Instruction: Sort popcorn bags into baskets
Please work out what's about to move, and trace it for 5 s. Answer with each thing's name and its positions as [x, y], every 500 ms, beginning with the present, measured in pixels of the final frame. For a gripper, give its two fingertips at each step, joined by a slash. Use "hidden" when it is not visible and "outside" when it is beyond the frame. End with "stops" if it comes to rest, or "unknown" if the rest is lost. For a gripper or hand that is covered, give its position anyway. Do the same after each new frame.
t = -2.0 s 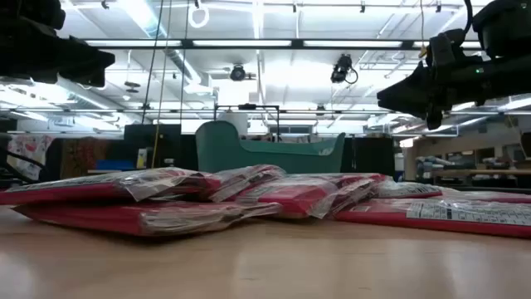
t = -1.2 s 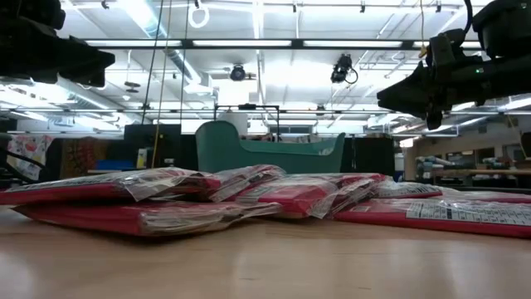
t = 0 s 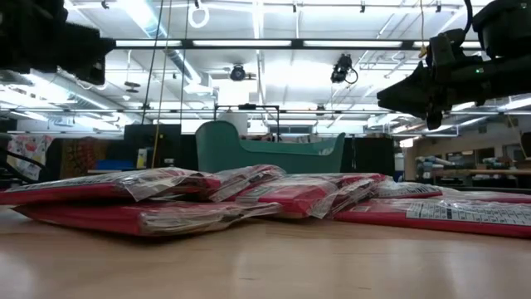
red popcorn bag: [108, 186] [108, 186] [108, 186] [108, 186] [108, 186] [108, 186] [117, 185] [126, 184] [104, 162] [117, 124] [193, 73]
robot's left gripper: [117, 43]/[103, 33] [116, 28]/[103, 13] [117, 65]/[100, 51] [99, 133]/[71, 130] [148, 134]/[129, 141] [110, 159]/[61, 164] [96, 171]/[28, 196] [96, 191]/[50, 221] [46, 173]/[41, 174] [99, 109]/[98, 109] [198, 28]/[197, 28]

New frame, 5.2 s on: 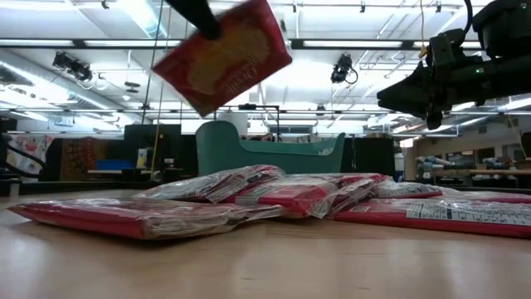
red popcorn bag: [224, 56] [266, 69] [287, 80] [288, 125] hidden hidden hidden hidden hidden hidden hidden
red popcorn bag: [141, 218] [141, 218] [141, 218] [141, 218] [141, 218] [141, 218] [141, 218] [141, 218] [138, 218] [133, 218] [127, 219]
red popcorn bag: [213, 184] [213, 184] [213, 184] [213, 184] [213, 184] [213, 184] [213, 184] [213, 184] [204, 186] [190, 189] [181, 186]
teal plastic basket: [269, 161] [284, 163] [287, 164] [279, 164] [263, 164] stops
robot's left gripper: [220, 40]/[220, 40] [265, 60]/[265, 60] [288, 60]/[288, 60] [263, 142]/[263, 142] [236, 142]/[238, 147] [262, 116]/[254, 112] [230, 109]/[216, 103] [247, 154]/[235, 155] [235, 183]/[220, 181] [226, 191]/[209, 190] [209, 194]/[208, 194]

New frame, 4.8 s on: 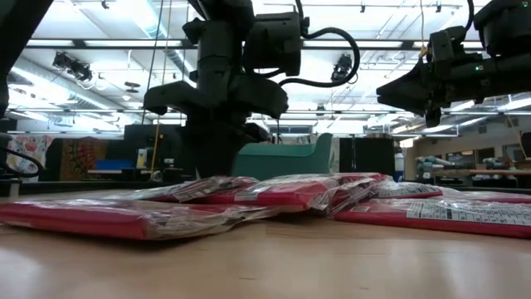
red popcorn bag: [184, 191] [176, 176] [223, 105] [256, 97] [259, 118] [251, 140] hidden hidden hidden hidden hidden
red popcorn bag: [266, 195] [267, 200] [267, 200] [267, 200] [267, 200] [267, 200] [267, 200] [267, 200] [267, 200] [265, 201] [255, 203]
robot's left gripper: [218, 195]/[210, 194] [207, 158]/[206, 157] [244, 76]/[244, 76] [267, 74]/[267, 73] [262, 101]/[262, 101] [256, 121]/[256, 121] [264, 109]/[257, 103] [255, 147]/[245, 147] [278, 145]/[264, 148] [273, 182]/[260, 190] [262, 193]/[258, 196]

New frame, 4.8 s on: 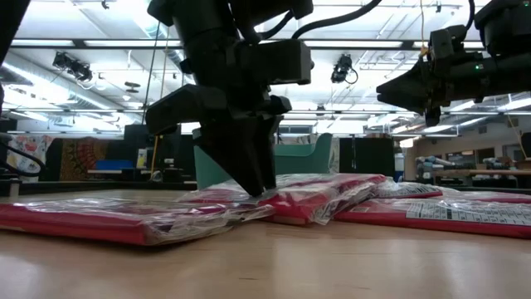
red popcorn bag: [261, 203] [246, 202] [245, 203] [244, 203] [244, 203] [244, 203] [244, 203] [244, 204] [241, 206] [252, 172] [267, 129]
robot's left gripper: [270, 190]/[259, 197] [256, 185]/[255, 186] [257, 140]/[257, 140] [234, 147]/[230, 148] [202, 181]/[194, 181] [199, 166]/[197, 160] [201, 182]/[209, 167] [209, 202]/[217, 188] [213, 195]/[213, 193] [223, 152]/[223, 151] [255, 72]/[255, 72]

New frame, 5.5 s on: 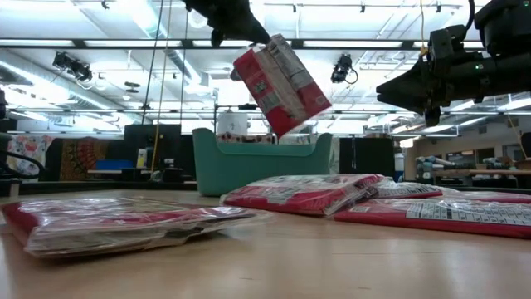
red popcorn bag: [282, 86] [284, 117] [276, 146] hidden hidden hidden hidden hidden hidden hidden hidden
teal plastic basket: [262, 164] [262, 164] [274, 164] stops
robot's left gripper: [269, 42]/[269, 42] [276, 81]/[276, 81] [261, 119]/[261, 119] [244, 127]/[249, 127] [268, 109]/[265, 106] [293, 128]/[291, 126] [304, 158]/[304, 160] [313, 168]/[309, 172] [308, 172]/[298, 175] [311, 179]/[303, 183] [302, 194]/[296, 197]

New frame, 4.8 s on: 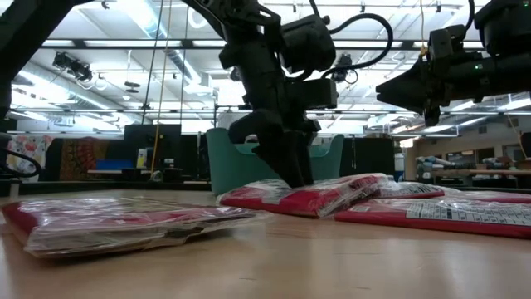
red popcorn bag: [302, 196] [285, 194] [280, 178] [283, 152] [280, 159] [275, 182] [275, 182] [271, 183] [265, 184] [261, 179] [266, 153]
robot's left gripper: [306, 192]/[297, 196] [288, 191]/[287, 191] [280, 149]/[280, 149] [277, 119]/[277, 119] [280, 76]/[280, 76] [275, 103]/[272, 101] [269, 138]/[259, 148] [282, 165]/[271, 188] [283, 175]/[277, 189] [278, 191]/[277, 193] [278, 142]/[278, 142]

